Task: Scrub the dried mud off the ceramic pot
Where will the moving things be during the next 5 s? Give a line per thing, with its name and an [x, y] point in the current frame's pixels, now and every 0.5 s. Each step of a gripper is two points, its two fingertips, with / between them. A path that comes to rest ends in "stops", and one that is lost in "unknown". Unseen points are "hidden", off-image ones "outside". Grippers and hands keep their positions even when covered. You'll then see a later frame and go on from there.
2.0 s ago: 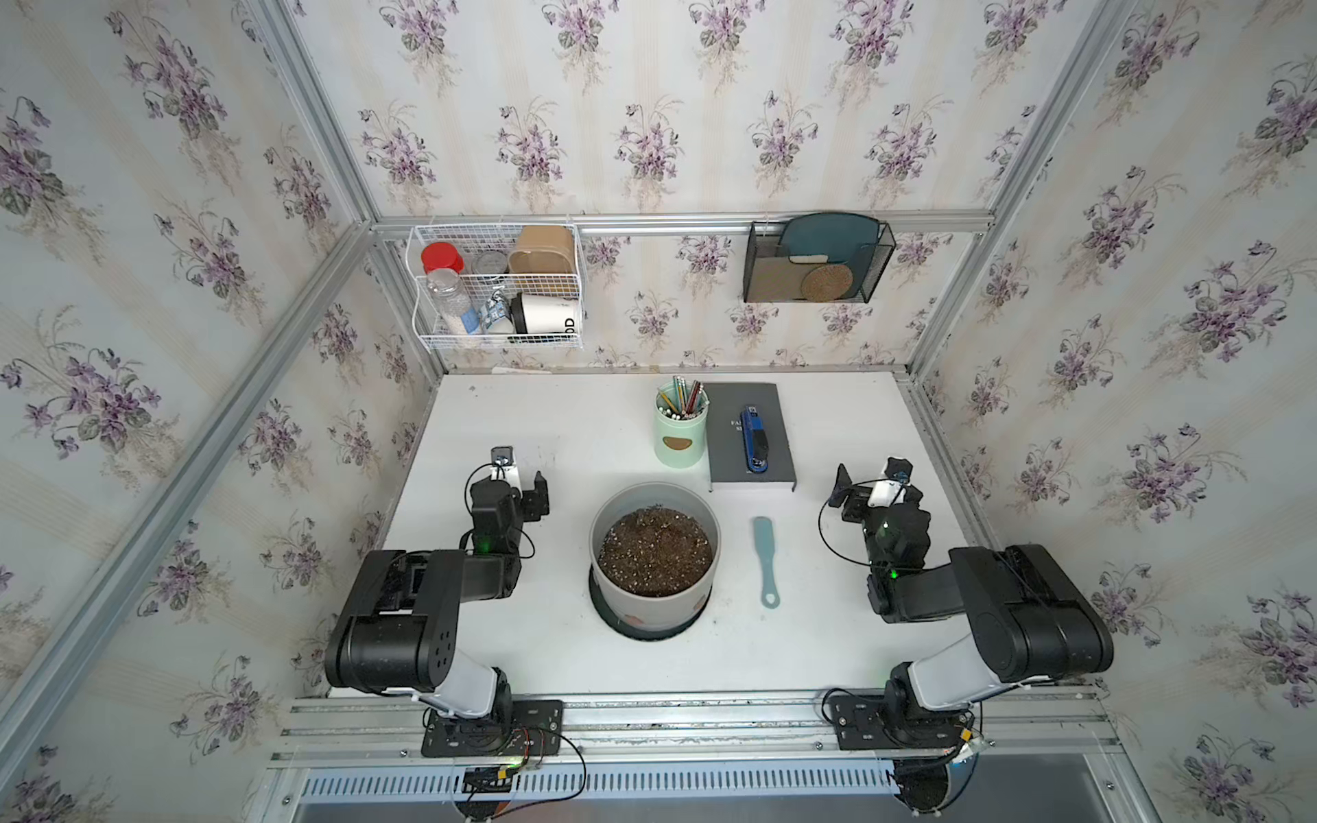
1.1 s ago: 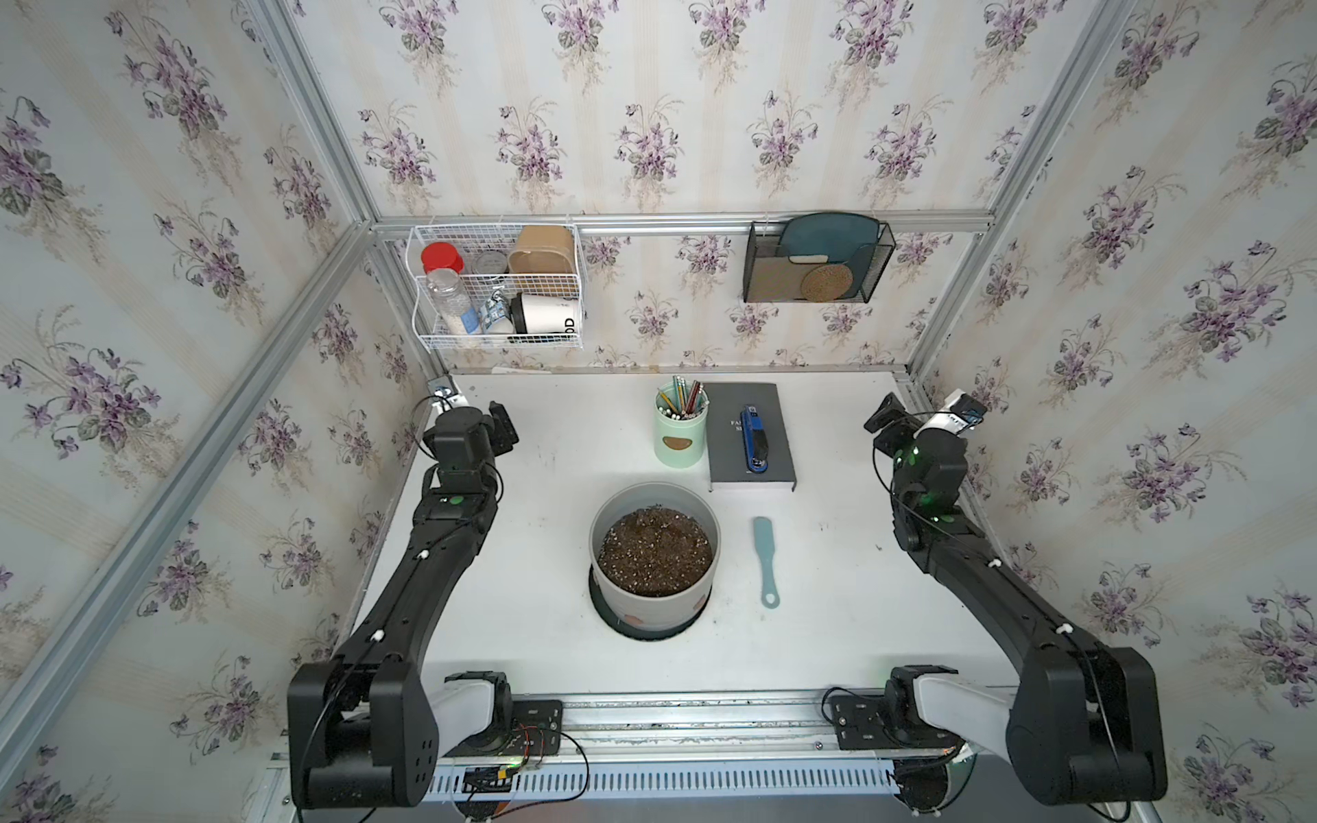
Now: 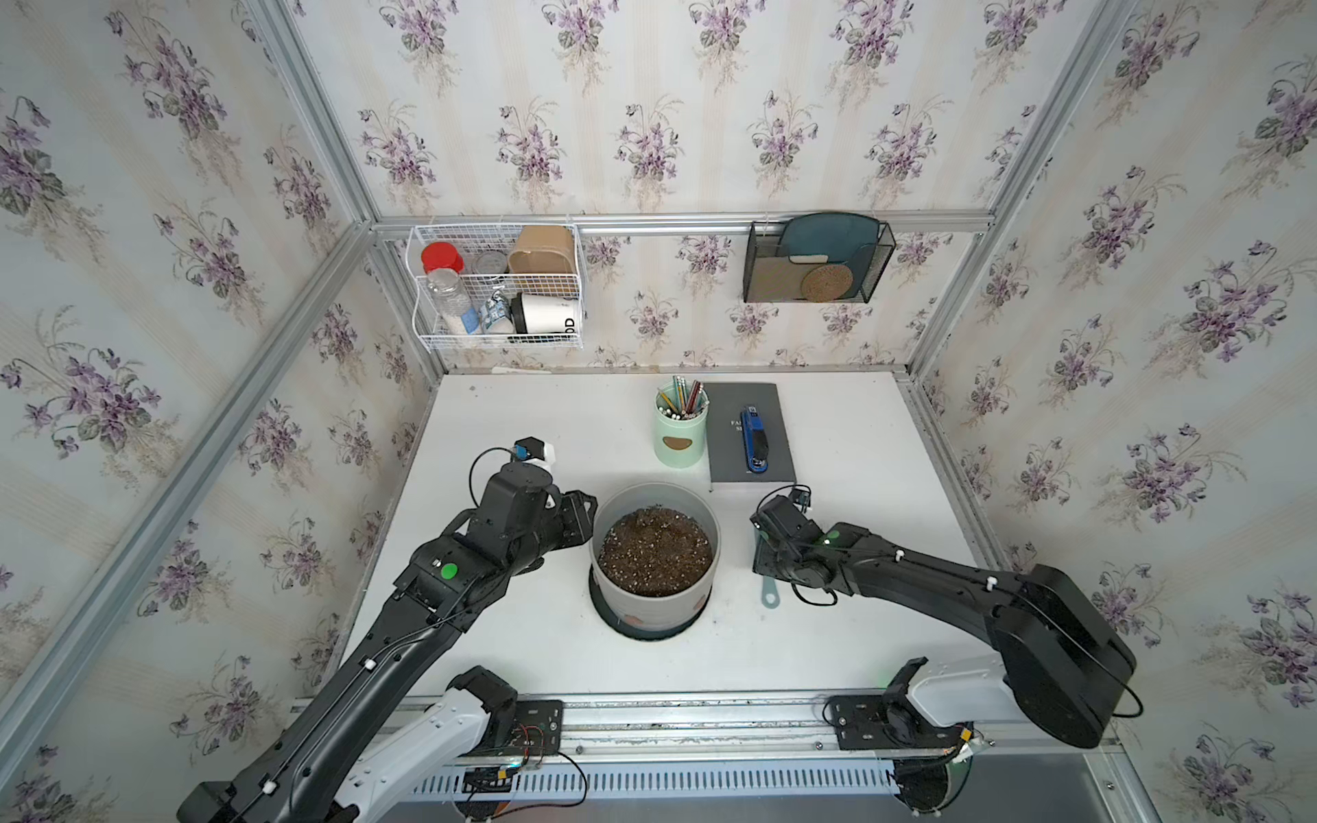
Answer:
light blue scrub brush: [766, 560] [766, 560] [770, 560] [740, 524] [711, 488] [685, 459] [677, 458] [669, 456] [657, 450] [693, 463] [741, 481]
robot's left gripper: [570, 506]/[595, 501] [591, 498]/[614, 493] [595, 502]/[616, 497] [608, 486]/[634, 482] [662, 465]/[672, 465] [677, 450]/[677, 452] [679, 465]/[679, 466] [672, 461]/[672, 461] [663, 455]/[663, 455] [662, 455]/[662, 455] [627, 457]/[643, 453]
robot's right gripper: [760, 556]/[790, 562] [759, 574]/[782, 577] [772, 575]/[776, 575] [750, 499]/[752, 499] [704, 475]/[705, 474] [688, 482]/[688, 482] [679, 480]/[679, 480] [676, 486]/[677, 485] [675, 485]/[680, 484] [662, 487]/[664, 486] [696, 449]/[697, 449]

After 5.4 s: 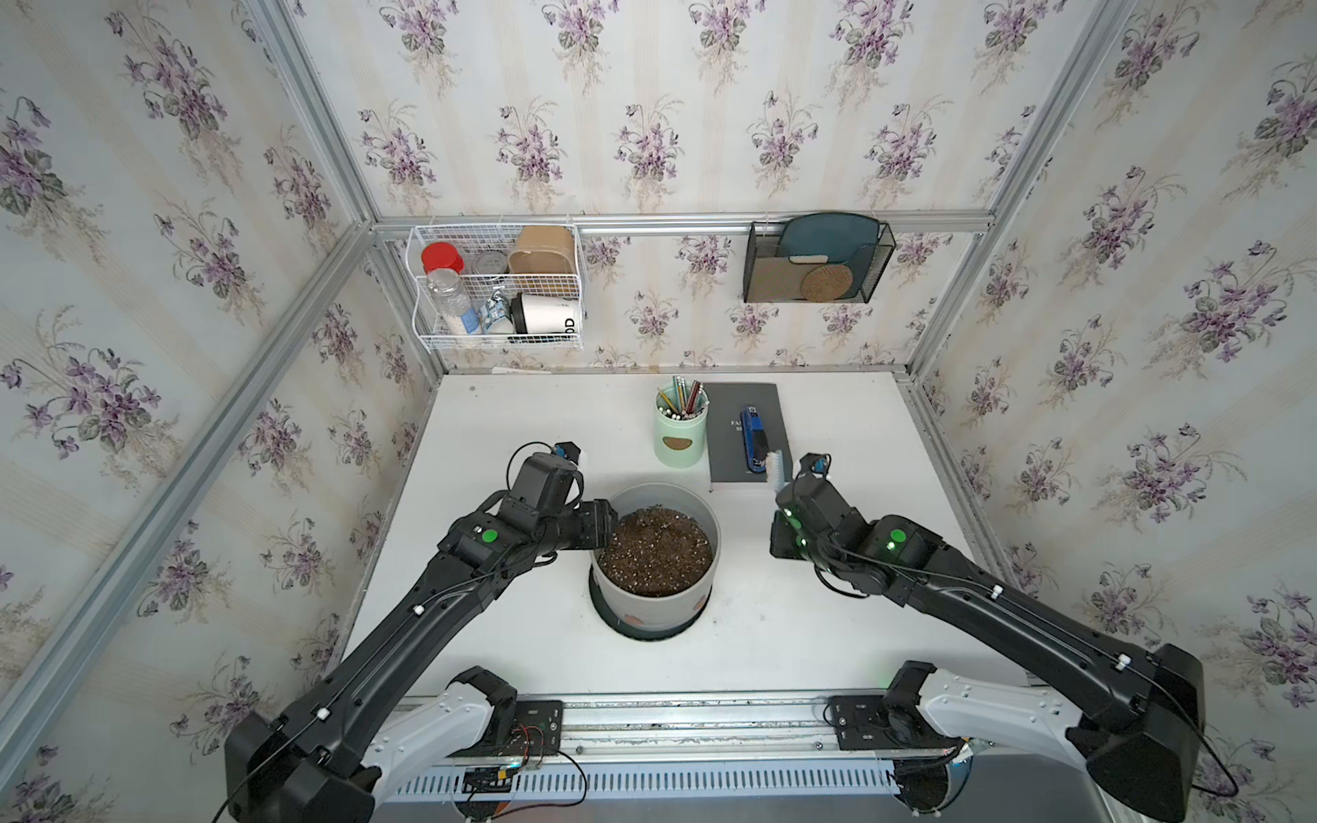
grey ceramic pot with soil: [654, 558] [654, 558] [658, 533] [660, 541] [661, 549] [664, 541] [667, 534] stops
light blue scrub brush: [780, 496] [784, 549] [766, 574] [758, 576] [751, 578] [748, 573] [745, 569] [743, 564] [748, 557] [761, 548] [777, 546]
black saucer: [650, 584] [650, 584] [661, 564] [658, 570] [656, 576] [659, 569] [661, 562] stops
brown mud piece 3: [634, 619] [634, 619] [667, 597] [672, 605] [677, 613] [663, 603] [649, 593] stops
robot's left gripper: [583, 518]/[616, 517] [602, 509]/[620, 511] [600, 512]/[605, 512] [597, 519]/[617, 521] [612, 505]/[622, 507] stops
robot's right gripper: [781, 523]/[783, 523] [786, 581]/[788, 581] [769, 607]/[771, 607] [756, 607]/[759, 607] [756, 610]/[758, 610] [758, 601]/[760, 601] [756, 588]/[758, 588] [742, 594]/[744, 594] [747, 584]/[749, 584] [771, 581]/[773, 581] [796, 579]/[799, 579]

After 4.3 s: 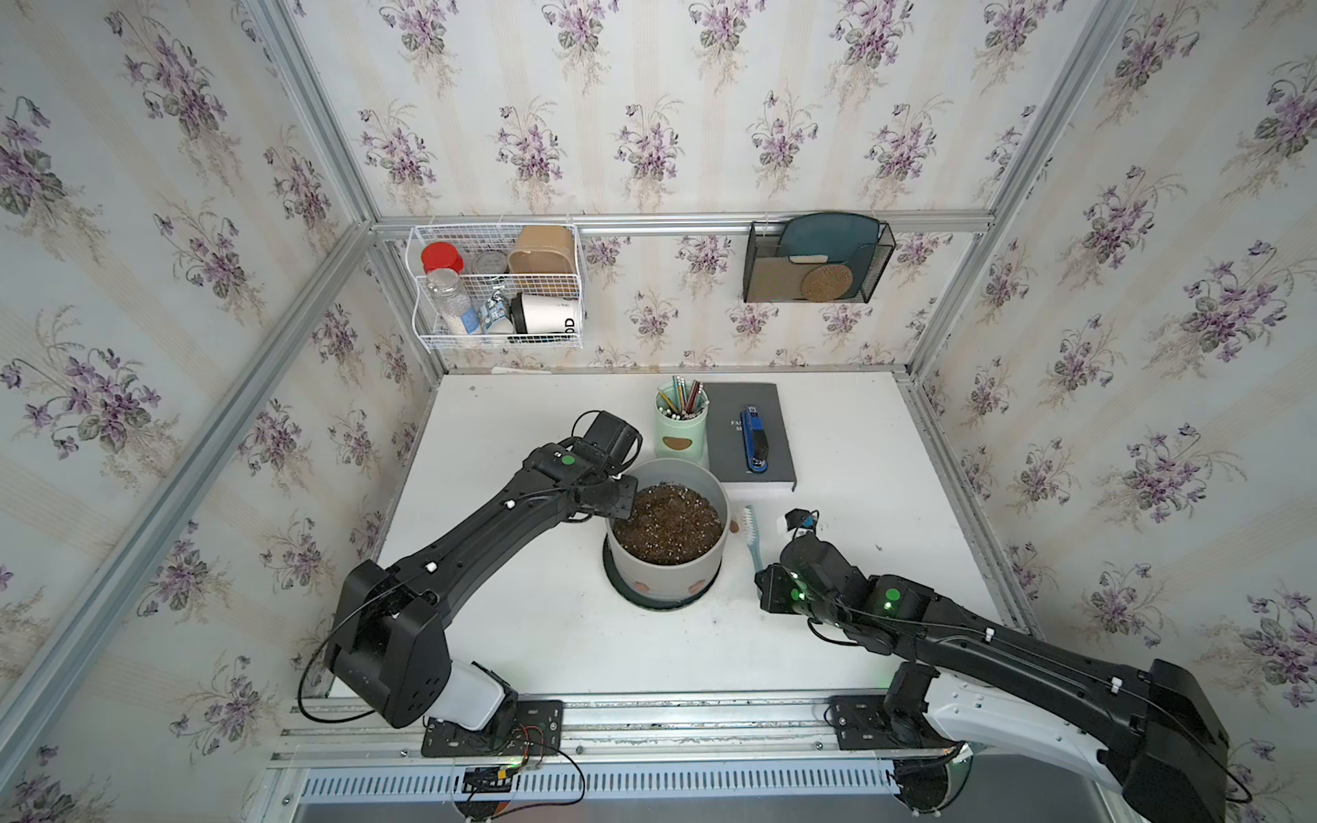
light blue scrub brush: [755, 549] [771, 547] [786, 544] [773, 541] [761, 549] [750, 562] [739, 563] [736, 559] [737, 554] [745, 552] [750, 551]
brown mud piece 3: [640, 586] [641, 586] [642, 585] [644, 586] [662, 579] [678, 575] [687, 572] stops
robot's right gripper: [757, 578]/[759, 578] [804, 578]/[806, 579] [791, 580]/[793, 580] [775, 560]/[777, 560] [765, 577]/[767, 578] [748, 589]/[750, 589] [741, 592]/[743, 593] [735, 585]/[737, 586] [732, 580]/[734, 580] [760, 561]/[762, 561] [751, 578]/[753, 578]

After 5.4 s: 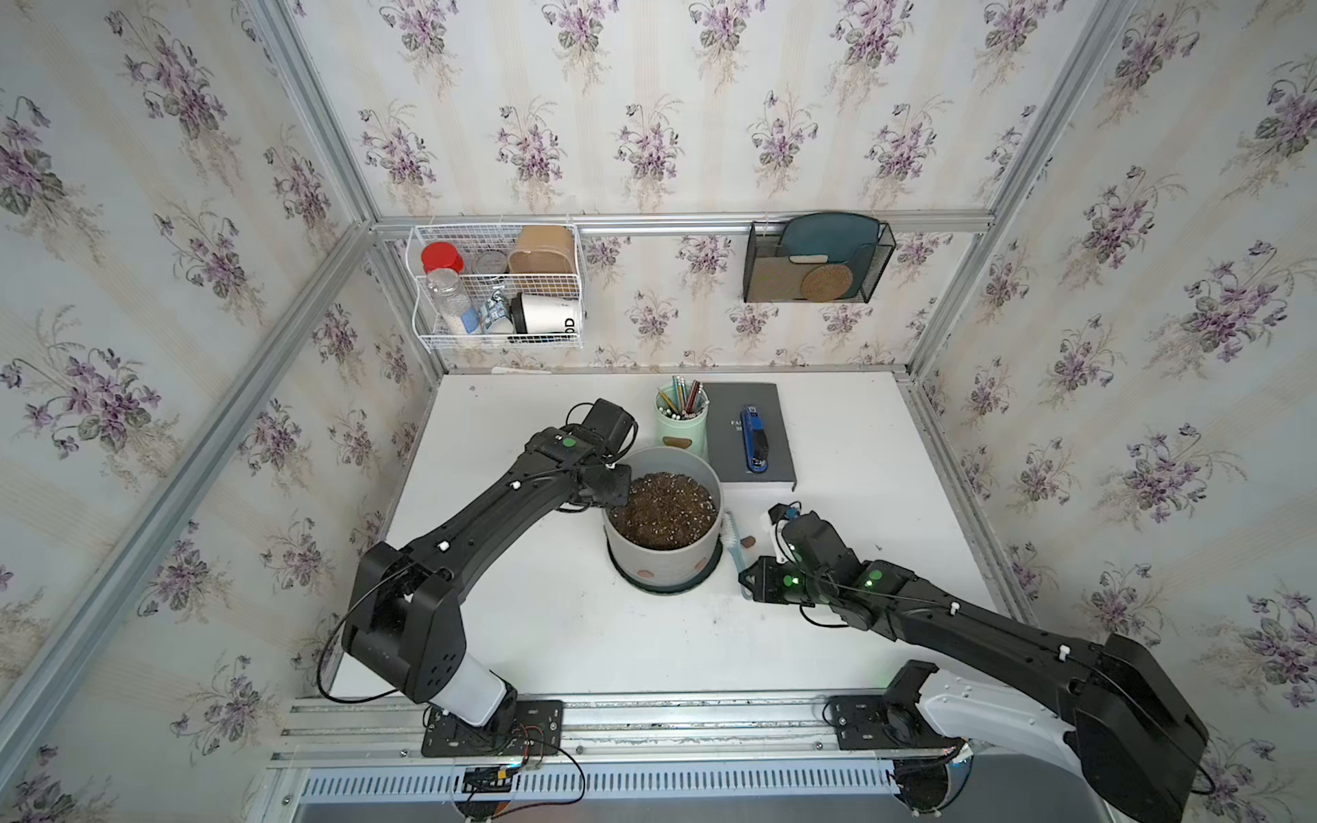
light blue scrub brush: [739, 551] [755, 539] [779, 539] [802, 539] [781, 539] [761, 540] [760, 549] [751, 559] [735, 554] [733, 548] [741, 542]
brown mud piece 2: hidden [733, 508] [760, 518] [787, 529] hidden hidden hidden hidden [792, 531] stops
brown mud piece 4: [638, 572] [638, 572] [639, 577] [640, 581] [640, 582] [652, 581] [672, 578] [676, 575] [682, 567] stops
robot's right gripper: [740, 579]/[742, 579] [758, 565]/[760, 565] [794, 578]/[796, 578] [810, 560]/[813, 561] [759, 565]/[761, 565] [763, 573]/[765, 573] [756, 580]/[758, 580] [753, 593]/[755, 593] [739, 579]/[741, 579] [727, 580]/[729, 580] [724, 574]/[726, 574]

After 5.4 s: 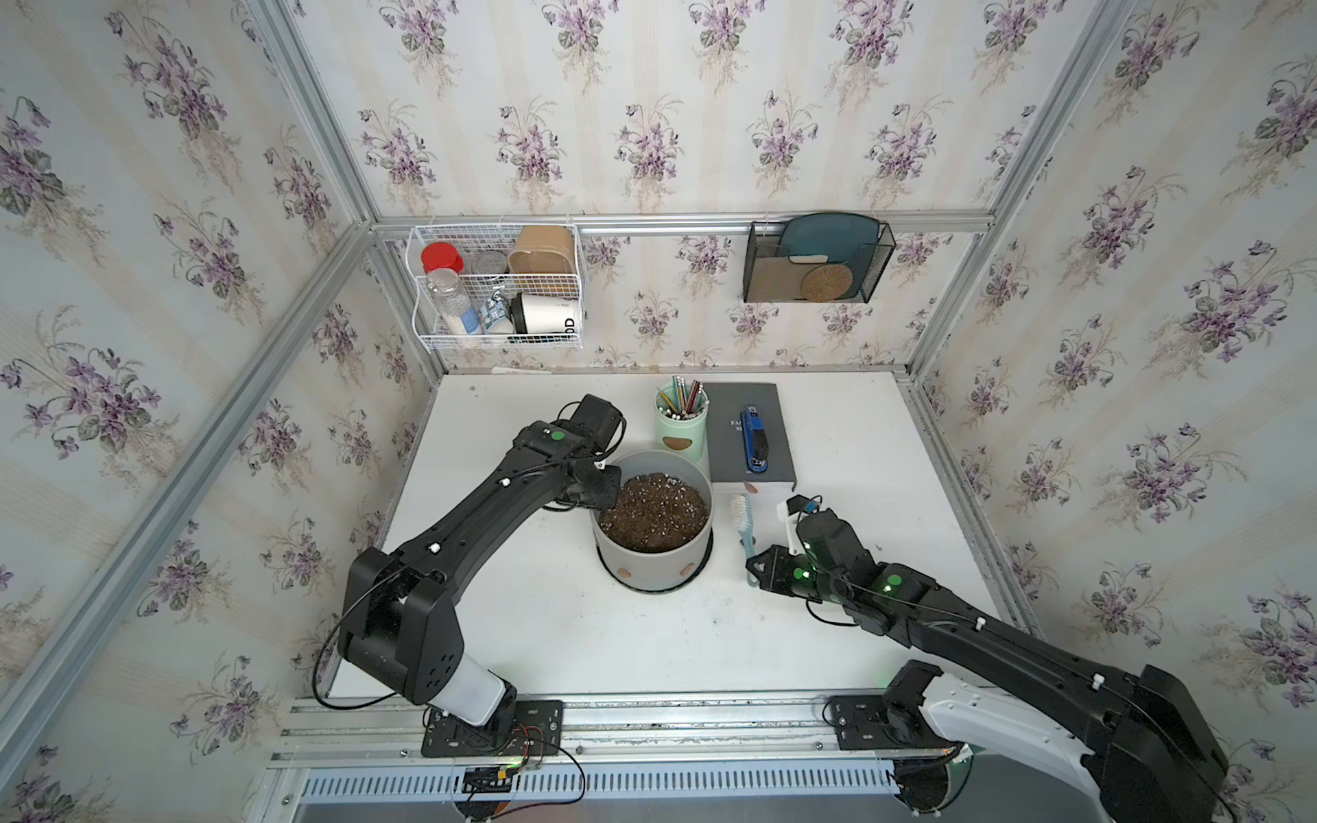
light blue scrub brush: [747, 537] [778, 522] [773, 490] [774, 513] [771, 560] [747, 569] [733, 565] [724, 559] [717, 554] [716, 548] [730, 534]
brown mud piece 3: [751, 488] [800, 473] [806, 451] stops
brown mud piece 4: [685, 570] [685, 570] [685, 570] [685, 570] hidden hidden hidden hidden hidden hidden [714, 509]
robot's right gripper: [748, 563]/[750, 564] [784, 562]/[786, 563] [773, 527]/[774, 527] [777, 543]/[779, 543] [770, 589]/[772, 590] [748, 599]/[750, 599] [732, 596]/[734, 596] [724, 585]/[726, 585] [718, 583]/[720, 584] [711, 574]/[713, 574] [732, 561]/[734, 561]

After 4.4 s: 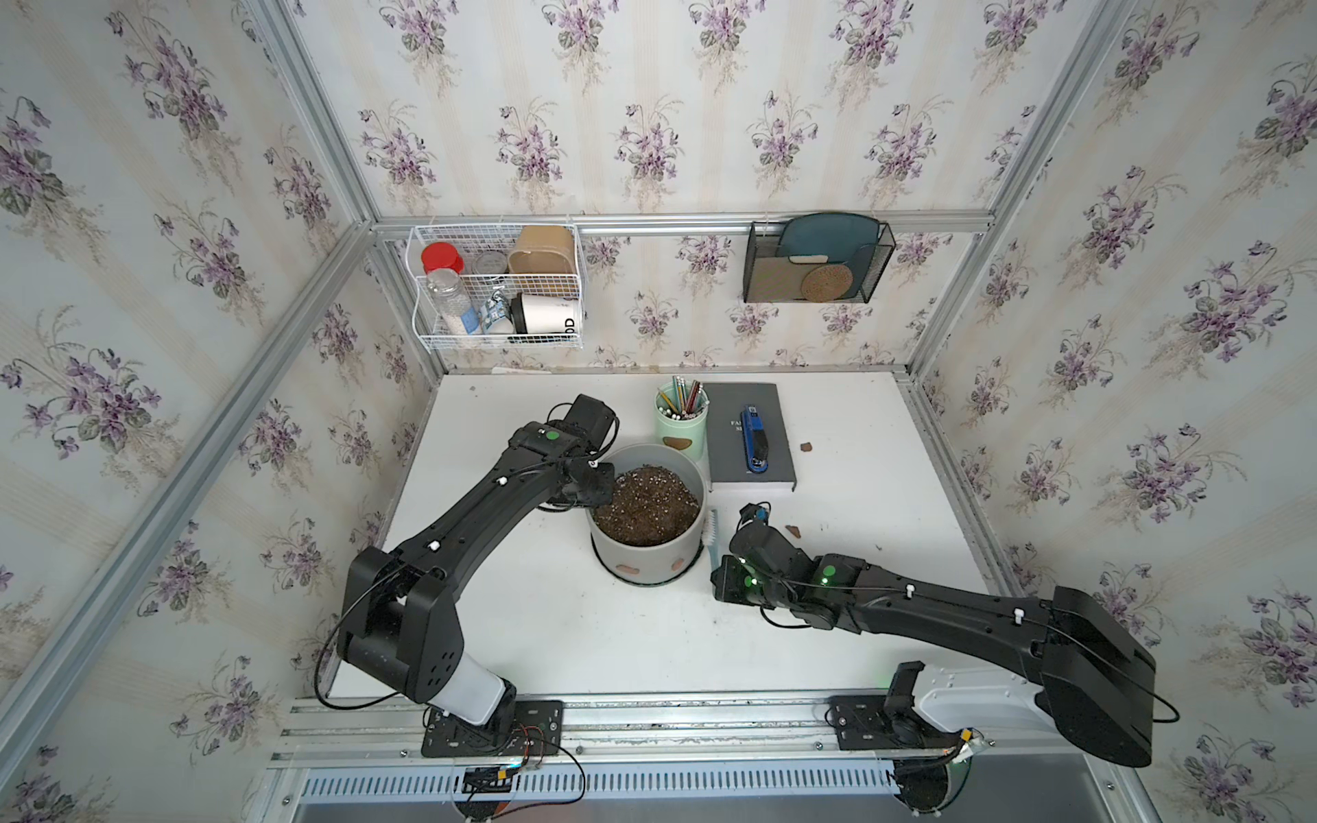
light blue scrub brush: [714, 551] [722, 533] [761, 539] [745, 554] [731, 566] [728, 566] [735, 568] [728, 564] [724, 564] [730, 560] [737, 558]
brown mud piece 4: hidden [704, 512] [753, 496] stops
robot's right gripper: [712, 578]/[714, 578] [723, 560]/[725, 560] [760, 568]/[763, 568] [747, 588]/[749, 588] [731, 597]/[733, 597] [729, 597]/[731, 598] [735, 597]/[737, 597] [731, 594]/[733, 594] [727, 596]/[729, 596] [732, 594]/[734, 594] [738, 588]/[740, 588]

